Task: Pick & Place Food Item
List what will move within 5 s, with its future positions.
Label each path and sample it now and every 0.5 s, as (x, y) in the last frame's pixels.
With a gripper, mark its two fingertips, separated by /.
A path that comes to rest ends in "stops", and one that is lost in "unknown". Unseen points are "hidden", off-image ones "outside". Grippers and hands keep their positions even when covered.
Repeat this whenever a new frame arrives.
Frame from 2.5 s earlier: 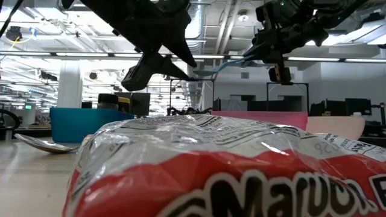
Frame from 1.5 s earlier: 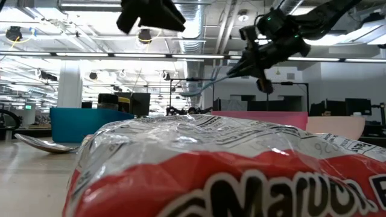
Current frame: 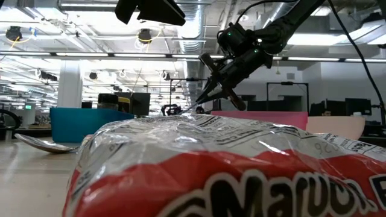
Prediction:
robot's left gripper: (183, 17)/(183, 22) (183, 17)/(183, 22) (183, 17)/(183, 22) (183, 17)/(183, 22) (183, 17)/(183, 22) (183, 17)/(183, 23) (171, 23)/(168, 28) (137, 26)/(127, 35) (116, 65)/(102, 76) (98, 79)/(82, 88) (98, 41)/(91, 39)
robot's right gripper: (197, 101)/(198, 102) (199, 105)/(201, 107) (199, 105)/(202, 108) (203, 108)/(208, 113) (208, 98)/(213, 103) (207, 84)/(211, 89) (216, 87)/(220, 91) (238, 60)/(242, 64) (245, 56)/(249, 60) stops

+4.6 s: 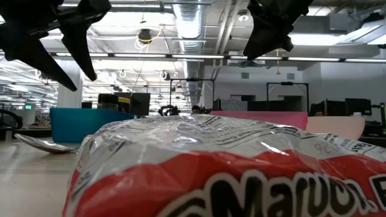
robot's left gripper: (95, 80)/(80, 89) (93, 30)/(89, 22) (1, 24)/outside outside outside outside outside outside outside outside outside

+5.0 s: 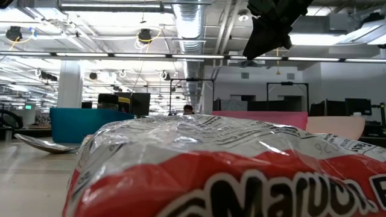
robot's right gripper: (245, 56)/(248, 59) (245, 56)/(248, 59) (245, 56)/(248, 59) (245, 56)/(248, 59) (245, 56)/(248, 59) (245, 56)/(248, 59) (245, 56)/(248, 59) (245, 56)/(248, 59) (247, 66)/(250, 68) stops

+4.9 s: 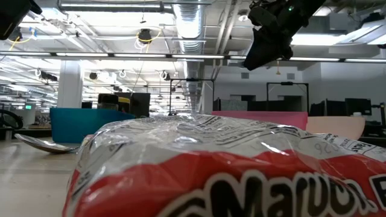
green pepper tin: hidden hidden hidden hidden hidden hidden hidden hidden hidden (24, 92) (92, 75)
robot's left gripper: outside outside outside outside outside outside outside outside outside (19, 91)/(21, 75) (102, 76)/(107, 66)

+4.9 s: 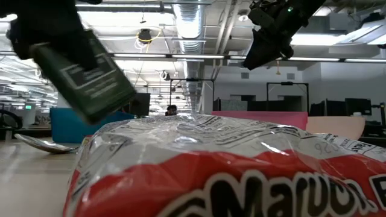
green pepper tin: (84, 77) (124, 69) (164, 61) (186, 72) (197, 51) (200, 29) (198, 5) (196, 3) (195, 1) (197, 0) (198, 0)
robot's left gripper: (91, 79)/(95, 67) (137, 62)/(144, 57) (163, 59)/(171, 56) (186, 71)/(194, 65) (192, 52)/(197, 42) (195, 30)/(199, 19) (191, 6)/outside (189, 2)/outside (188, 3)/outside outside outside
robot's right gripper: (245, 67)/(248, 69) (234, 64)/(237, 66) (226, 65)/(228, 69) (231, 68)/(231, 73) (233, 52)/(232, 60) (235, 31)/(233, 39) (240, 15)/(238, 24) (217, 6)/(215, 17) outside/(209, 21) outside/(206, 17) outside/(202, 8)

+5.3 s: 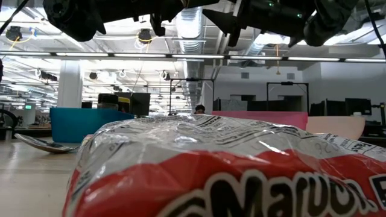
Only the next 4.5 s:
green pepper tin: (198, 0) (199, 0) (199, 0) (198, 1) (197, 2) (199, 6) (201, 11) (205, 22) (210, 52) (194, 67)
robot's left gripper: outside outside outside outside outside (191, 9)/outside (179, 10)/outside (175, 8)/outside (176, 24)/(177, 4) (169, 43)/(169, 25)
robot's right gripper: outside/(203, 11) outside/(204, 3) outside outside outside outside/(197, 6) outside/(198, 8) (208, 14)/(208, 23) (211, 47)/(211, 54) (195, 66)/(195, 72)

